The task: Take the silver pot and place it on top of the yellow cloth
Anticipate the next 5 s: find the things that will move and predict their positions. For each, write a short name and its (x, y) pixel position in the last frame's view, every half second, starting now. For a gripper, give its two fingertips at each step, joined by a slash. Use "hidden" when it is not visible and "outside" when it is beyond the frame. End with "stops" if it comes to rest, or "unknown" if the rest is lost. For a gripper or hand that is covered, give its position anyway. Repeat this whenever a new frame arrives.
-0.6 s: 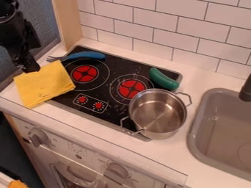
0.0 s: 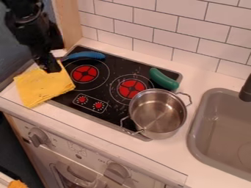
silver pot: (157, 114) (157, 114) (157, 114) (157, 114) (157, 114) (158, 113) (160, 111) (162, 108) (165, 105) (141, 78) (98, 63)
black robot gripper: (55, 72)/(50, 69) (91, 77)/(84, 77) (127, 82)/(119, 84) (155, 88)/(144, 92) (156, 95)/(146, 95) (160, 103)/(145, 94) (158, 100)/(146, 93) (156, 96)/(147, 91) (153, 93)/(148, 89) (129, 69)/(124, 66) (87, 54)/(82, 51)

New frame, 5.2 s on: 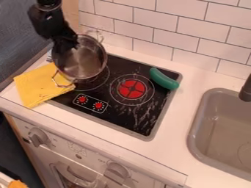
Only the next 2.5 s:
silver pot: (79, 58) (61, 67) (55, 74) (52, 77) stops
black robot gripper: (68, 49)/(63, 46) (50, 61)/(46, 58) (44, 70)/(40, 66) (44, 72)/(35, 65) (44, 58)/(34, 51) (45, 48)/(34, 40)

